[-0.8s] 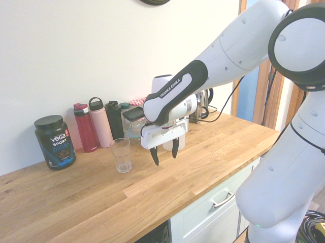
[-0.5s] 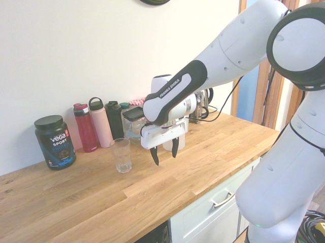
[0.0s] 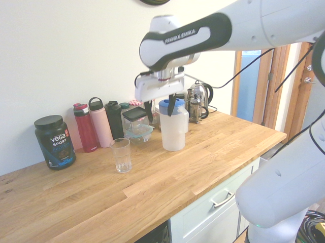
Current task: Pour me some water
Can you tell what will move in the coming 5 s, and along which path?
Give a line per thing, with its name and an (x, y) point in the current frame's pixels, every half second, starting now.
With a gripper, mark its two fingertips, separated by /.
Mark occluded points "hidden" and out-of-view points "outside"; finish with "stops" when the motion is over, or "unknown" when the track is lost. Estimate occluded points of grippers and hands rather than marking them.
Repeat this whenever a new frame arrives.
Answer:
translucent pitcher with blue lid: (173, 125) (173, 125) (173, 125) (173, 125) (173, 125) (171, 126) (173, 121) (164, 115) (151, 116) (146, 122) (148, 126)
robot gripper with black fingers: (152, 123)/(170, 116) (179, 105)/(194, 100) (179, 112)/(194, 106) (177, 121)/(191, 113) (178, 123)/(189, 117) (179, 124)/(186, 119) (181, 117)/(186, 114) (176, 110)/(180, 107) (166, 108)/(169, 105) (160, 111)/(162, 108) (159, 115)/(160, 112)

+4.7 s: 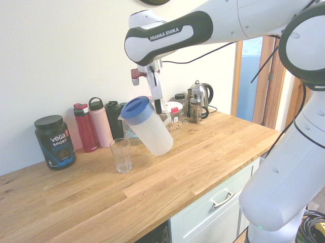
translucent pitcher with blue lid: (147, 125) (149, 127) (152, 129) (153, 128) (153, 129) (148, 122) (149, 107) (162, 118) (172, 119) (181, 118) (188, 117)
robot gripper with black fingers: (159, 114)/(160, 111) (159, 116)/(160, 113) (159, 119)/(160, 116) (158, 118)/(160, 115) (157, 118)/(159, 116) (154, 111)/(156, 109) (159, 98)/(162, 95) (172, 112)/(176, 109) (179, 115)/(185, 111) (185, 115)/(192, 110) (190, 116)/(198, 110)

